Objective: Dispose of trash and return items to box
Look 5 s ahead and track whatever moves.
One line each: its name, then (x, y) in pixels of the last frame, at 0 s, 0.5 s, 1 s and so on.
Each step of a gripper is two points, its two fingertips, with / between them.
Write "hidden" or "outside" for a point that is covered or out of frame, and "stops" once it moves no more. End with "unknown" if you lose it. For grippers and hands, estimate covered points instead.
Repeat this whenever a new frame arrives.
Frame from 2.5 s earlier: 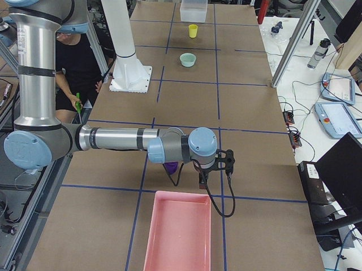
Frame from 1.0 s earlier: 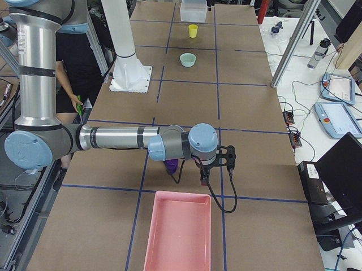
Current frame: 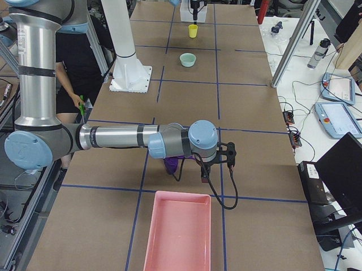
yellow cup: (193, 31) (193, 31) (193, 31) (193, 31) (193, 30) (194, 29) (197, 22) (200, 17) (203, 12) (204, 8) (204, 4)
robot's left gripper: (202, 14)/(201, 18) (201, 15)/(200, 20) (201, 16)/(200, 21) (200, 18)/(199, 23) (200, 21)/(199, 24) (200, 22)/(200, 22) (203, 14)/(203, 14) (206, 7)/(206, 8) (209, 2)/(209, 2) outside outside
robot's right gripper: (207, 157)/(207, 177) (213, 141)/(211, 160) (209, 127)/(210, 145) (206, 124)/(207, 140) (203, 123)/(205, 138) (201, 123)/(202, 138) (198, 128)/(198, 143) (186, 137)/(186, 151) (178, 137)/(179, 150) (174, 138)/(176, 150) (174, 144)/(175, 150)

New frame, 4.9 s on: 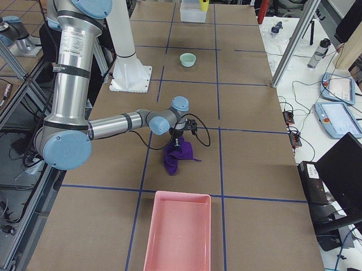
purple cloth: (178, 154) (180, 149) (184, 142) (189, 128) (194, 130) (198, 132) (199, 137) (201, 143) (201, 147) (202, 150) (202, 167)
yellow cup: (204, 5) (204, 2) (203, 1) (199, 1) (196, 4) (194, 7) (193, 10) (191, 13) stops
robot's left gripper: outside outside outside outside outside outside (199, 2)/(199, 2) (200, 2)/(199, 3) outside/(199, 3) outside outside
robot's right gripper: (174, 142)/(175, 150) (176, 146)/(176, 147) (181, 132)/(181, 133) (186, 121)/(186, 123) (191, 119)/(191, 121) (194, 124)/(193, 126) (195, 132)/(195, 134) (195, 135)/(195, 137) (195, 138)/(195, 140) (196, 141)/(196, 143) (198, 153)/(199, 155)

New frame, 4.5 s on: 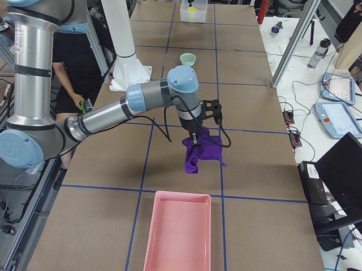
purple cloth: (202, 150) (202, 168) (199, 186) (191, 204) (182, 223) (179, 230) stops
mint green bowl: (188, 60) (188, 60) (188, 60) (188, 60) (188, 60) (188, 60) (188, 60) (188, 60) (188, 60) (189, 58) (192, 51)
robot's left gripper: outside outside outside outside (208, 10)/(209, 14) (199, 29)/(201, 33) (193, 42)/(196, 47) (188, 48)/(191, 53) (189, 50)/(191, 54) (190, 52)/(190, 52) (194, 44)/(194, 44)
robot's right gripper: (196, 141)/(197, 143) (198, 154)/(199, 156) (194, 182)/(194, 184) (184, 204)/(184, 206) (176, 205)/(178, 218) (177, 198)/(180, 220) (188, 177)/(190, 199) (199, 163)/(198, 184) (200, 158)/(200, 179) (200, 155)/(201, 175) (201, 155)/(203, 175)

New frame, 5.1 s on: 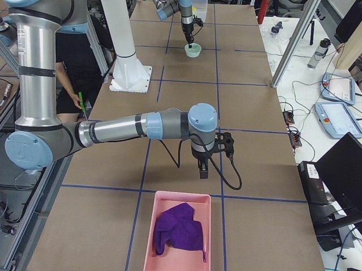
mint green bowl: (193, 50) (200, 37) (207, 23) (211, 12) (207, 6) (202, 1) (198, 0) (196, 2) (195, 4) stops
robot's left gripper: (195, 43)/(195, 43) (204, 32)/(204, 32) (212, 18)/(212, 18) outside outside outside outside outside outside outside outside
robot's right gripper: (201, 155)/(203, 175) (206, 160)/(209, 180) (213, 158)/(214, 178) (213, 155)/(213, 175) (213, 155)/(213, 175) (213, 154)/(213, 174) (214, 153)/(214, 173) stops

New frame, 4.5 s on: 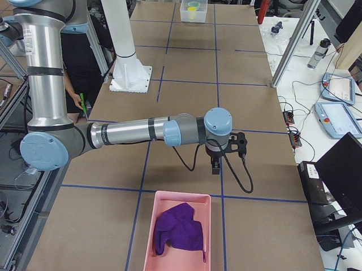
robot's right gripper: (214, 150)/(215, 170) (214, 151)/(215, 170) (213, 152)/(214, 172) (212, 153)/(213, 173) (210, 157)/(210, 177) (207, 160)/(207, 180) (204, 162)/(203, 182) stops

